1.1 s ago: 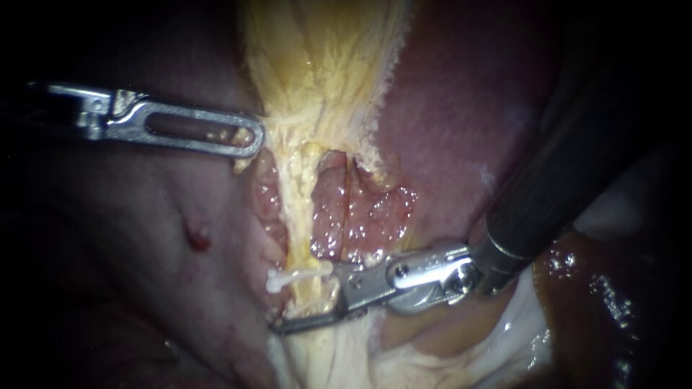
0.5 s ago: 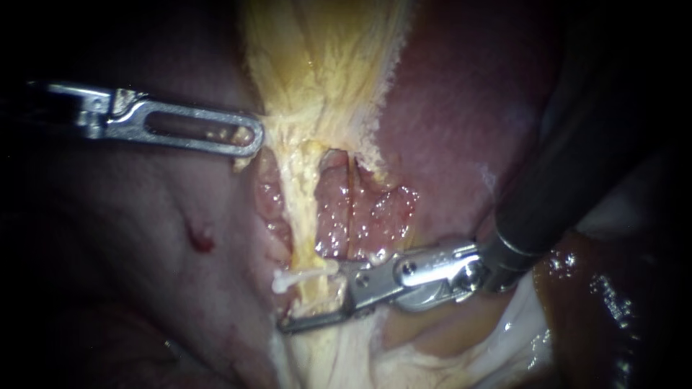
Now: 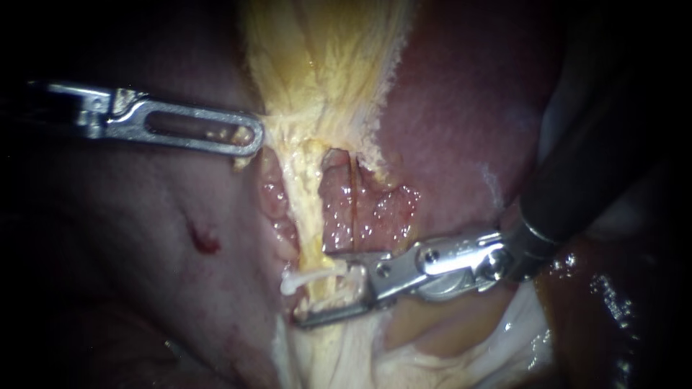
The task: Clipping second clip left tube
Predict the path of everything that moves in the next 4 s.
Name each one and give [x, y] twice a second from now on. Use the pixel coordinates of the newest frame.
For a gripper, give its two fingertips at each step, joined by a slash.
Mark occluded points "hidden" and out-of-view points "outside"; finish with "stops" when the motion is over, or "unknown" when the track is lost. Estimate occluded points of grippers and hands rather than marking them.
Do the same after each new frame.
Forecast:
white clip: [336, 286] [348, 278] [346, 268] [332, 264] [318, 275] [299, 289] [295, 298] [295, 305] [294, 312]
white clip: [311, 277] [311, 275] [311, 275] [307, 277] [298, 284] [293, 290] [293, 298] [294, 307] [295, 316]
yellowish tissue tube: [310, 229] [310, 229] [309, 229] [307, 229] [295, 231] [291, 234] [292, 237] [294, 241] [296, 245]
right gripper: [295, 321]/[309, 257] [309, 313]/[317, 250] [309, 301]/[318, 239] [300, 296]/[303, 236] [283, 312]/[279, 249] [264, 326]/[256, 265] [260, 330]/[251, 278] [260, 333]/[252, 291] [260, 336]/[252, 303]

